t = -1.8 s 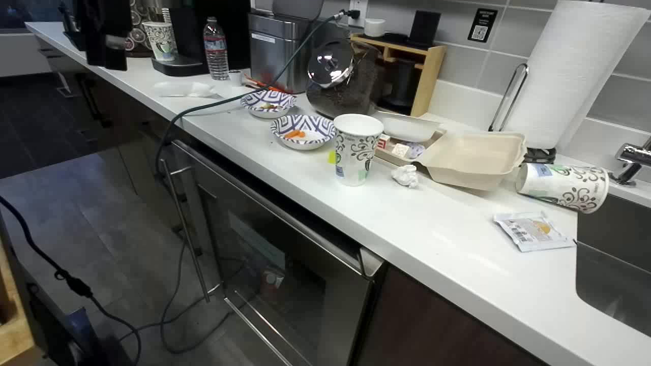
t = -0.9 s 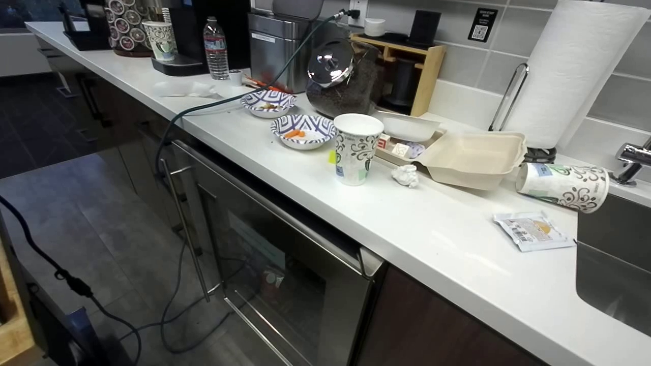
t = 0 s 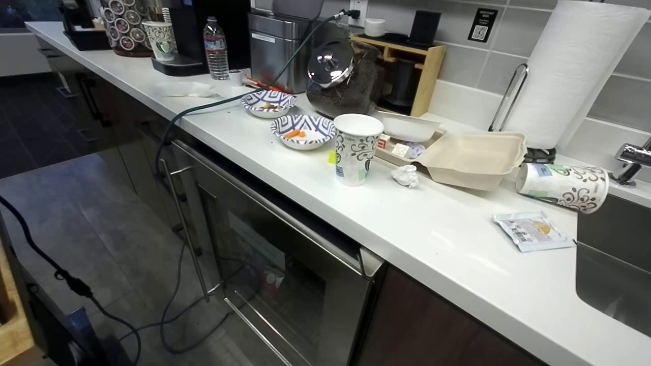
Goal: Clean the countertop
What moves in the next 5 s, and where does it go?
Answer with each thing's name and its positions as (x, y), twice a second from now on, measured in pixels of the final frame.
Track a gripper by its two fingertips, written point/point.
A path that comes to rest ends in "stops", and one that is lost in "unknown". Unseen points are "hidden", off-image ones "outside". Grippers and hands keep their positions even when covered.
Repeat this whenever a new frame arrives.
white paper napkin: (184, 89) (184, 89) (184, 89) (184, 89) (184, 89) (184, 89) (184, 89) (186, 81) (188, 73) (190, 65) (197, 74)
gripper: (82, 27)/(89, 30) (100, 37)/(95, 35) (150, 41)/(132, 40) (163, 44)/(141, 42) (189, 74)/(160, 72) (202, 88)/(173, 89) (208, 94)/(182, 96) (202, 92)/(192, 92) (194, 73)/(192, 73) (188, 68)/(186, 67) (199, 78)/(198, 78)

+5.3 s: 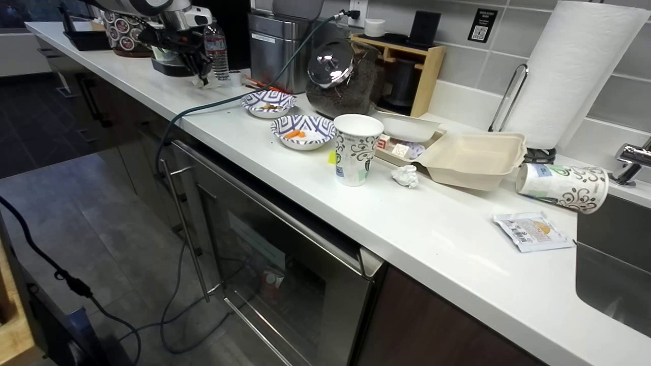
white paper napkin: (205, 81) (210, 81) (224, 86) (222, 93) (164, 101) (117, 72) (156, 46) (172, 65) (178, 78) (189, 85) (198, 94)
gripper: (205, 85)/(204, 84) (209, 85)/(208, 85) (226, 92)/(225, 92) (224, 102)/(224, 102) (162, 113)/(161, 113) (114, 78)/(113, 77) (150, 44)/(149, 43) (172, 67)/(171, 66) (177, 83)/(176, 83) (191, 90)/(190, 90) (201, 100)/(200, 100)

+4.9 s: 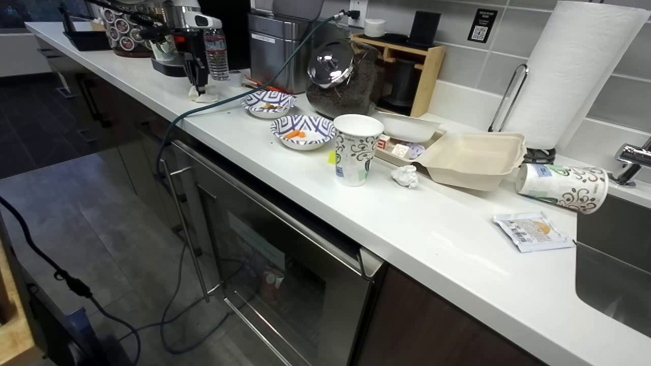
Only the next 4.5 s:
white paper napkin: (202, 95) (171, 87) (140, 80) (165, 88) (184, 94) (187, 94) (164, 83) (176, 84) (188, 84) (198, 82)
gripper: (204, 100)/(203, 99) (163, 93)/(161, 92) (135, 81)/(133, 80) (166, 95)/(165, 94) (201, 107)/(200, 107) (195, 103)/(194, 103) (162, 88)/(161, 88) (171, 88)/(170, 87) (203, 92)/(202, 92) (201, 76)/(198, 74)

